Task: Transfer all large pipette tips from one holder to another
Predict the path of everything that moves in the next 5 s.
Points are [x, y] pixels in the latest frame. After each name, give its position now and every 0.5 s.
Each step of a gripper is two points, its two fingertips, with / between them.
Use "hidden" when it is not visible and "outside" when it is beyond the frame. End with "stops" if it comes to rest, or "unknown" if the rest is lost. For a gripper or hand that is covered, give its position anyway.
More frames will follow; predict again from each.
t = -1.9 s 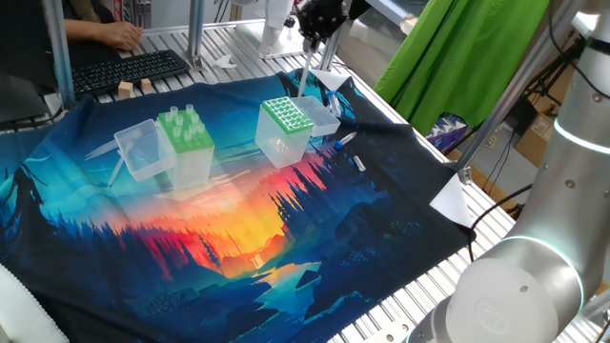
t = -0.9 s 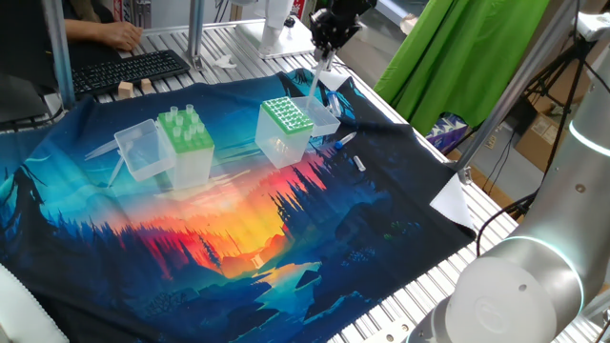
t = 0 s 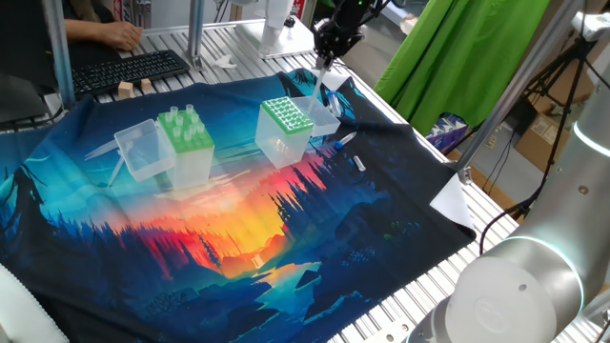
clear large pipette tip: [315, 93] [314, 95] [313, 97] [309, 108] [304, 121] [299, 134] stops
gripper: [319, 69]/[323, 69] [317, 72]/[321, 72] [316, 74]/[319, 74] [314, 78]/[317, 78] [313, 78]/[317, 78] [310, 79]/[318, 79] [302, 77]/[302, 77] [285, 83]/[285, 83] [266, 94]/[274, 96] [256, 100]/[264, 102] [260, 100]/[260, 100]

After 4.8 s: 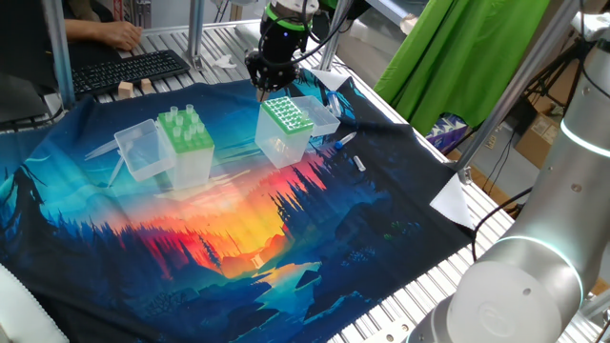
gripper: [258, 100]/[262, 101] [260, 101]/[260, 101] [260, 100]/[260, 100] [248, 104]/[248, 104] [218, 102]/[218, 102] [197, 96]/[201, 97] [186, 97]/[194, 99] [186, 100]/[194, 102] [186, 101]/[194, 103] stops

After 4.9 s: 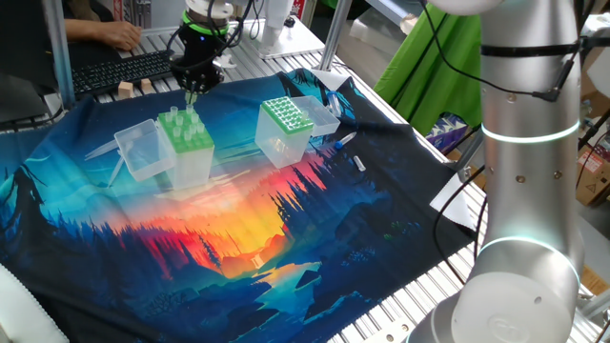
clear large pipette tip: [191, 133] [191, 133] [191, 133] [191, 133] [191, 133] [191, 133] [192, 131] [193, 120] [196, 102] [200, 87] [203, 79]
gripper: [190, 103]/[190, 103] [190, 103]/[190, 103] [187, 103]/[192, 104] [182, 107]/[199, 110] [184, 111]/[198, 113] [187, 112]/[195, 113] [189, 111]/[194, 112] [191, 103]/[196, 104] [196, 91]/[201, 92] [199, 78]/[204, 79] [204, 68]/[209, 69]

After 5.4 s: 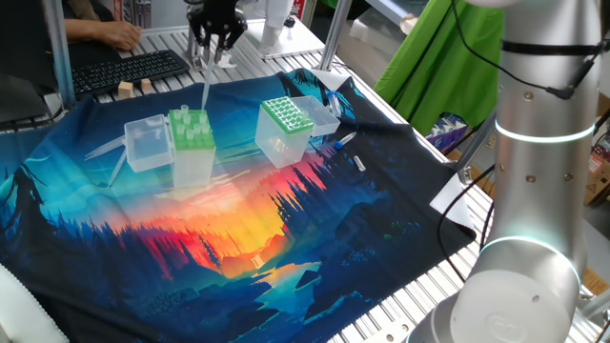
clear large pipette tip: [208, 74] [215, 70] [229, 65] [253, 70] [263, 73] [263, 74] [265, 72] [264, 69] [269, 71] [281, 74] [292, 81]
gripper: [209, 61]/[214, 62] [217, 57]/[222, 58] [228, 52]/[233, 52] [256, 56]/[260, 56] [266, 58]/[270, 58] [266, 58]/[270, 58] [267, 59]/[271, 59] [265, 56]/[269, 57] [268, 58]/[272, 58] [284, 59]/[288, 59] [298, 64]/[302, 64]

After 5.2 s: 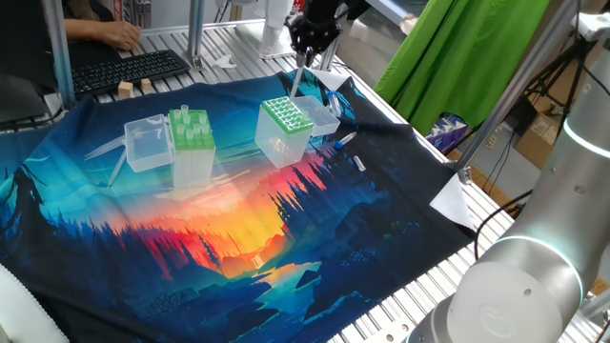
clear large pipette tip: [295, 85] [302, 90] stops
gripper: [302, 68]/[307, 68] [308, 75]/[312, 75] stops

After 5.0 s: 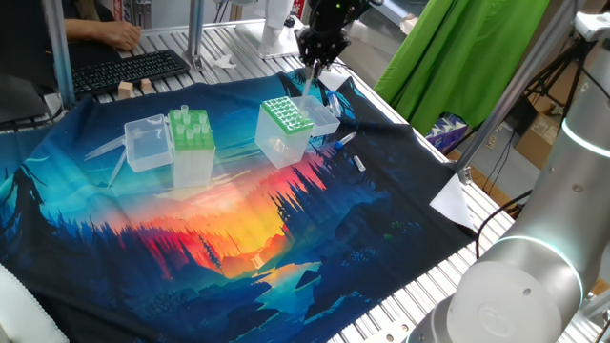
clear large pipette tip: [306, 91] [304, 91] [305, 91] [306, 93] [305, 99] [300, 107] [295, 118] [293, 127] stops
gripper: [309, 78]/[313, 78] [306, 78]/[311, 79] [308, 79]/[312, 79] [310, 80]/[314, 80] [310, 85]/[314, 85] [303, 89]/[307, 89] [301, 94]/[305, 94] [299, 95]/[307, 95] [288, 102]/[290, 102] [267, 111]/[267, 111] [249, 111]/[249, 111]

